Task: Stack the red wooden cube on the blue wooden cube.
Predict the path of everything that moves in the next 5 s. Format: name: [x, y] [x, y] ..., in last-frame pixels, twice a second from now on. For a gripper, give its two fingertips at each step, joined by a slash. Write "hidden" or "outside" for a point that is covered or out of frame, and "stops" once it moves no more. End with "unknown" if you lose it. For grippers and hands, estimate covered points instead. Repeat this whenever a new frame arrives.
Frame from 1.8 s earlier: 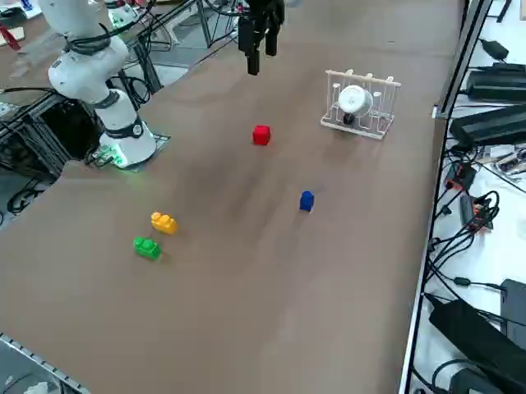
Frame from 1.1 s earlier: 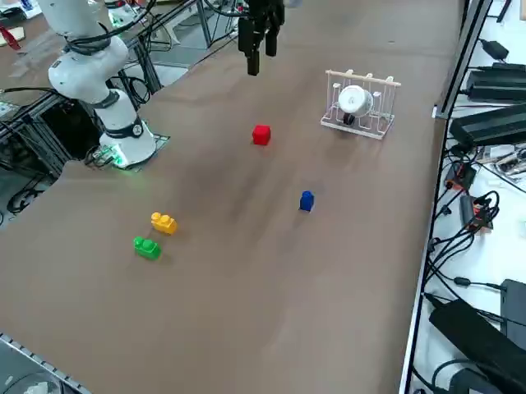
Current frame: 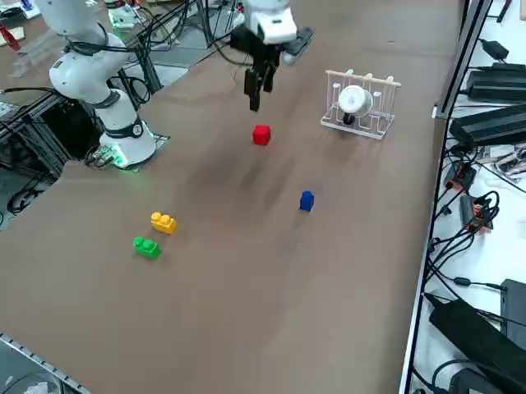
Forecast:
red wooden cube: [261, 135] [261, 135] [261, 135] [261, 135] [261, 135] [261, 135] [261, 135] [262, 135] [265, 133] [270, 129] [273, 128]
gripper: [254, 109]/[268, 91] [242, 121]/[255, 105] [245, 126]/[255, 110] [249, 132]/[259, 116] [255, 140]/[263, 124] [256, 142]/[264, 126] [257, 142]/[264, 128] [259, 143]/[265, 130] [263, 142]/[268, 130] [267, 136]/[273, 124] [271, 137]/[276, 124]

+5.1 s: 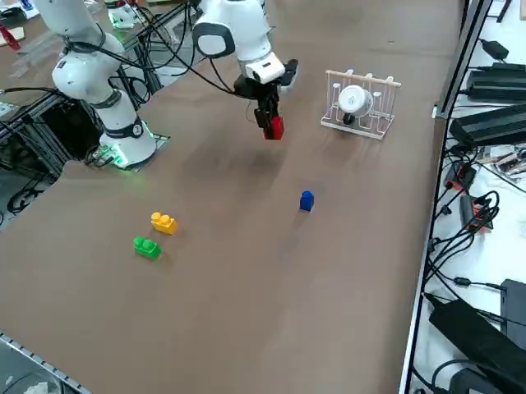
red wooden cube: [274, 128] [275, 144] [279, 159] [292, 166] [304, 174] [307, 179] [306, 182] [305, 185] stops
gripper: [272, 138]/[276, 125] [270, 149]/[275, 134] [278, 172]/[281, 156] [293, 178]/[296, 161] [305, 184]/[307, 167] [307, 190]/[308, 173] [306, 192]/[307, 175] [303, 196]/[305, 179] stops

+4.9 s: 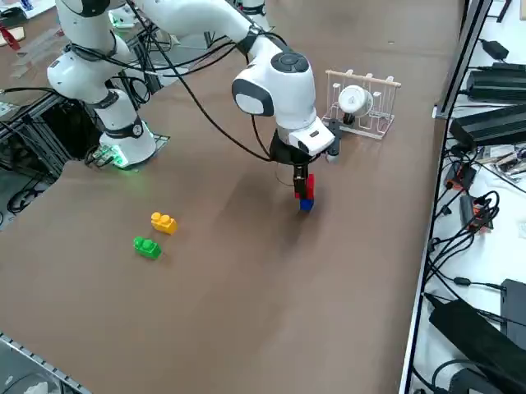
gripper: [303, 197]/[305, 180] [304, 198]/[305, 180] [304, 198]/[305, 180] [304, 198]/[305, 181] [304, 198]/[306, 181] [304, 199]/[306, 180] [304, 200]/[306, 178] [304, 200]/[306, 177] [307, 199]/[309, 175] [311, 182]/[312, 159] [298, 139]/[300, 115]

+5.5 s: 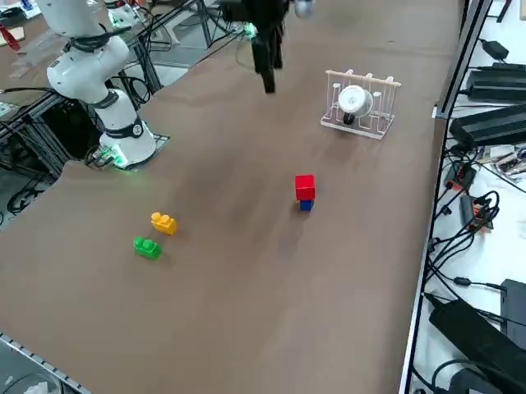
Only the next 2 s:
gripper: [269, 91]/[277, 67] [250, 57]/[266, 35] [245, 50]/[267, 31] stops

